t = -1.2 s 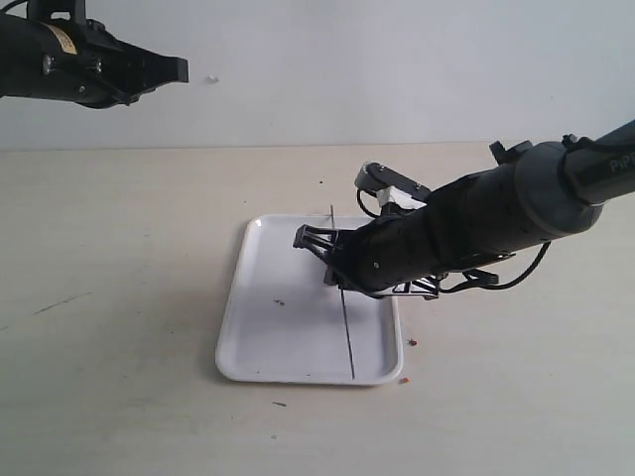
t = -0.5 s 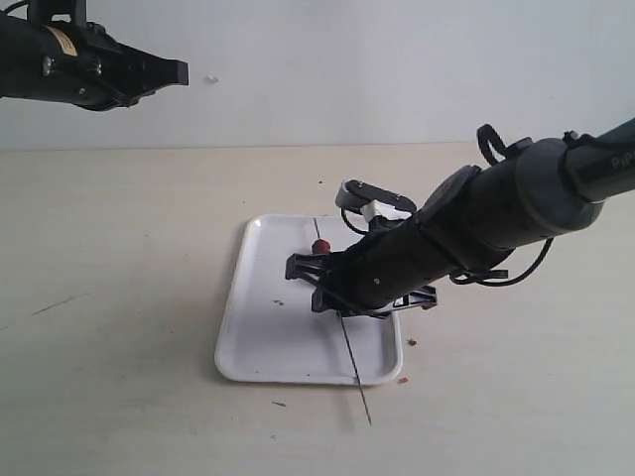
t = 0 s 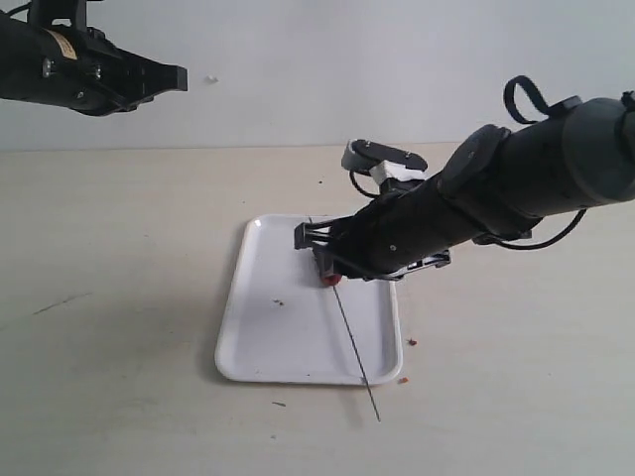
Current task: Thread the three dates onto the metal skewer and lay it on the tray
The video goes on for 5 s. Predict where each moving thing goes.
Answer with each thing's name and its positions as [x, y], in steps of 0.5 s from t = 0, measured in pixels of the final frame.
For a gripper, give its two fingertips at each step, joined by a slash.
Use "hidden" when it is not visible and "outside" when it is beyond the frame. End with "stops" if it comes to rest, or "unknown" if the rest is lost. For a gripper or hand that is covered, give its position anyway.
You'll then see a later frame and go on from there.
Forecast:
robot's left gripper: [151, 92]/[152, 92] [96, 52]/[97, 52] outside outside outside outside outside outside outside outside outside
robot's right gripper: [317, 269]/[346, 273] [390, 169]/[406, 169] [599, 77]/[600, 77] outside outside outside outside outside stops

